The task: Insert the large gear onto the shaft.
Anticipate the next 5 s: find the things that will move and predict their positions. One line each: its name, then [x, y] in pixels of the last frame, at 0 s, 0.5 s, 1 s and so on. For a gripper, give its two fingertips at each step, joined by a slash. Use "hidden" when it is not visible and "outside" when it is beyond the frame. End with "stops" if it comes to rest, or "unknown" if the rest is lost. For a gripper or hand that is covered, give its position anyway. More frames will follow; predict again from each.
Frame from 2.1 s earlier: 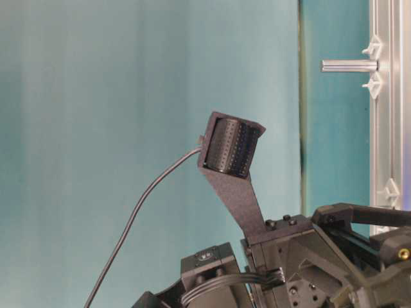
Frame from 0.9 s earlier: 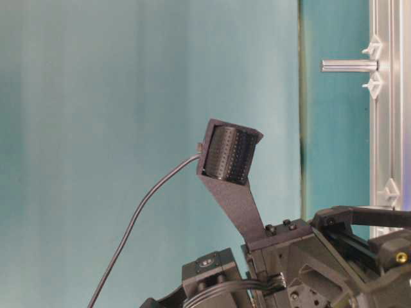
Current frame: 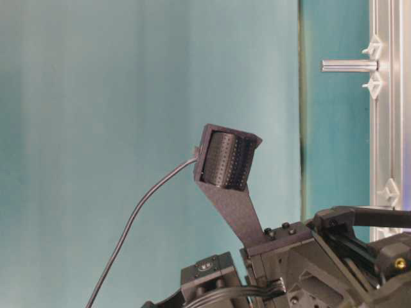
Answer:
large blue gear: hidden hidden [387, 168] [323, 114] [312, 84] [323, 69] [324, 62] [325, 61] [324, 64] stops
black robot gripper: outside outside [351, 155]/[394, 175] [290, 111]/[316, 120] [288, 83]/[309, 88] [302, 68]/[322, 70] [305, 60]/[323, 60] [306, 60]/[323, 60] [306, 65]/[324, 65] stops

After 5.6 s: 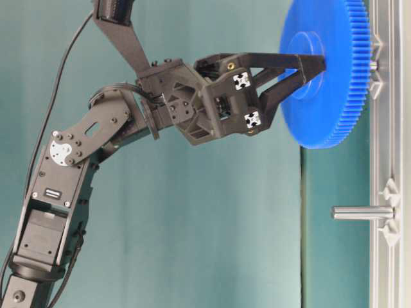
large blue gear: [325, 64] [338, 65] [359, 65] [367, 65] stops
black robot gripper: [308, 63]/[325, 63] [305, 61]/[321, 60] [299, 57]/[313, 56] [297, 55]/[311, 54] [306, 69]/[319, 69] [290, 96]/[301, 97] [253, 130]/[261, 132] [215, 164]/[224, 165] [195, 192]/[205, 197] [186, 217]/[195, 227] [181, 233]/[189, 247]

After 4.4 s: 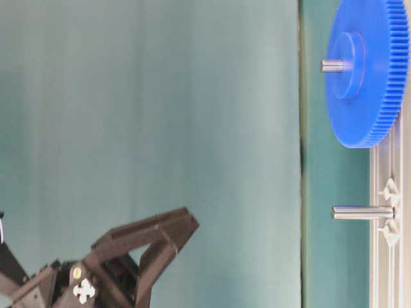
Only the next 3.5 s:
black robot gripper: [187, 212]/[196, 221] [183, 232]/[191, 246] [176, 236]/[183, 250] [176, 236]/[184, 250] [179, 236]/[186, 251] [181, 237]/[188, 252] stops

